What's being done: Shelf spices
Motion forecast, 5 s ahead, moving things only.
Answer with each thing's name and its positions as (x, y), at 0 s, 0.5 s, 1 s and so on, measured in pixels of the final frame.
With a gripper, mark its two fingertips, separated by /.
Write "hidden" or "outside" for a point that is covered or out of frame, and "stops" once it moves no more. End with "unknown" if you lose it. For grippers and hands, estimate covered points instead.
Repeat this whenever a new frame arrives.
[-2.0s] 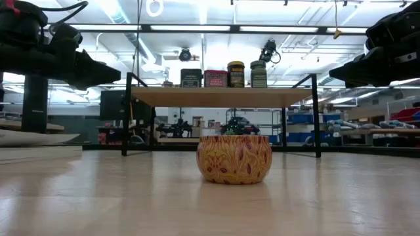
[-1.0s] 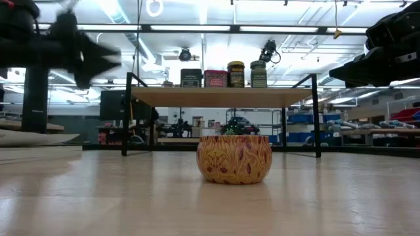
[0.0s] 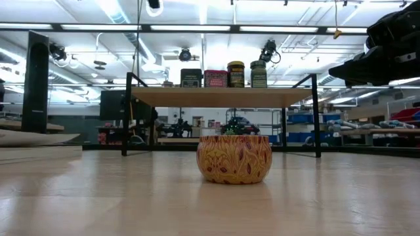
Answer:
small clear glass spice jar: (168, 90) (168, 90) (168, 90) (168, 90) (168, 90) (168, 90) (168, 90) (168, 90) hidden (166, 82) (163, 53)
robot's left gripper: outside outside outside (161, 52)/(166, 51) (160, 65)/(164, 66) (165, 70)/(166, 70) (168, 80)/(168, 79) (169, 87)/(171, 87) (169, 101)/(171, 100) (164, 98)/(165, 96) (169, 44)/(170, 38)
robot's right gripper: (330, 72)/(329, 72) (335, 22)/(335, 23) (321, 15)/(321, 16) outside outside outside outside outside outside outside/(291, 3) outside/(289, 2)

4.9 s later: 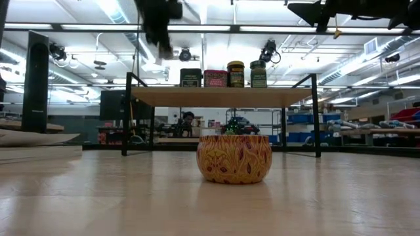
small clear glass spice jar: (165, 52) (155, 54) (130, 99) (121, 132) (123, 136) (122, 139) stops
robot's left gripper: (169, 55)/(169, 50) (166, 44)/(162, 36) (125, 125)/(120, 125) (124, 152)/(121, 152) (132, 149)/(127, 150) (137, 143)/(133, 143) (174, 88)/(169, 82) (177, 47)/(180, 47) (178, 55)/(182, 55) (183, 74)/(187, 75) (188, 83)/(191, 84)
robot's right gripper: outside/(289, 2) outside outside outside outside outside outside outside outside outside outside

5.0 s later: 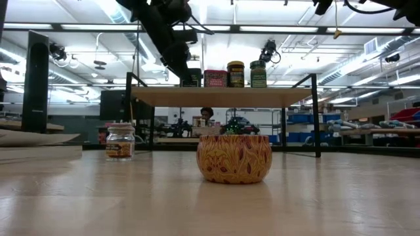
dark green black pepper tin: (191, 83) (188, 81) (190, 49) (183, 41) (171, 88) (168, 119) (171, 123) (171, 127) (170, 132) stops
robot's left gripper: (188, 83)/(191, 84) (185, 83)/(186, 83) (188, 48)/(189, 45) (183, 38)/(182, 32) (172, 91)/(170, 88) (163, 125)/(162, 124) (171, 122)/(169, 122) (170, 124)/(168, 124) (171, 123)/(168, 122) (177, 75)/(178, 71) (182, 7)/(190, 6)

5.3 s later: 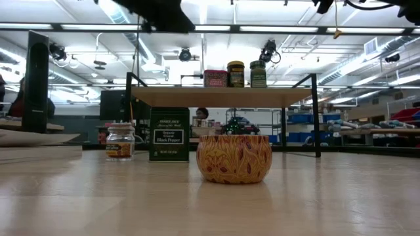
red smoked paprika tin: (215, 84) (215, 84) (215, 84) (215, 84) (217, 78) (211, 40) (219, 33) (234, 65) (238, 93) (231, 112) (226, 117)
robot's left gripper: (188, 34)/(195, 31) (193, 58)/(203, 54) (200, 77)/(210, 73) (207, 86)/(218, 83) (210, 82)/(216, 79) (200, 35)/(204, 29) (211, 31)/(213, 22) (227, 67)/(230, 60) (228, 100)/(234, 97) (221, 109)/(228, 108) (217, 113)/(225, 112)

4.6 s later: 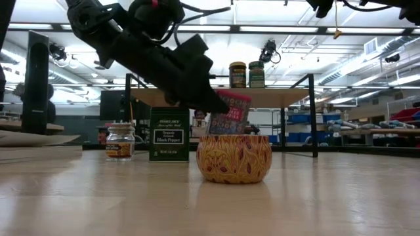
red smoked paprika tin: (228, 115) (226, 118) (219, 137) stops
green-lidded oregano jar: (257, 79) (257, 79) (257, 79) (257, 79) (257, 79) (257, 79) (256, 79) (258, 74) (272, 57) (285, 59) (287, 106)
robot's left gripper: (218, 111)/(226, 110) (216, 113)/(226, 111) (221, 102)/(234, 97) (223, 31)/(235, 16) outside outside (168, 0)/outside (168, 4)/outside stops
robot's right gripper: outside outside outside outside/(288, 9) (265, 39)/(274, 51) (249, 56)/(262, 64) (245, 71)/(258, 79) (245, 68)/(252, 72) (257, 33)/(261, 41) (271, 45)/(270, 54) (271, 104)/(273, 109)

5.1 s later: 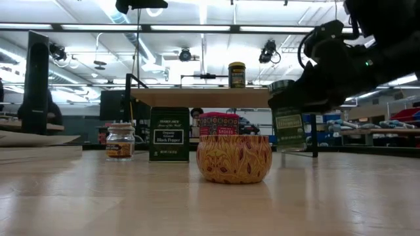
green-lidded oregano jar: (287, 116) (288, 121) (289, 127) stops
yellow-lidded spice jar: (237, 79) (237, 79) (237, 79) (237, 79) (237, 79) (236, 80) (234, 80) (232, 80) (214, 81) (203, 81) (201, 82)
robot's left gripper: (168, 5)/outside (168, 5)/outside (168, 5)/outside (168, 5)/outside (168, 5)/outside (168, 5)/outside (168, 5)/outside (168, 6)/outside (168, 6)/outside (168, 14)/(177, 2) (177, 34)/(187, 28)
robot's right gripper: (270, 103)/(272, 108) (269, 106)/(271, 112) (262, 82)/(265, 92) (238, 23)/(244, 35) (229, 14)/(242, 22) (231, 42)/(242, 47) (230, 55)/(240, 61) (225, 60)/(235, 66) (222, 64)/(232, 70) (216, 56)/(225, 61) (216, 51)/(221, 54)

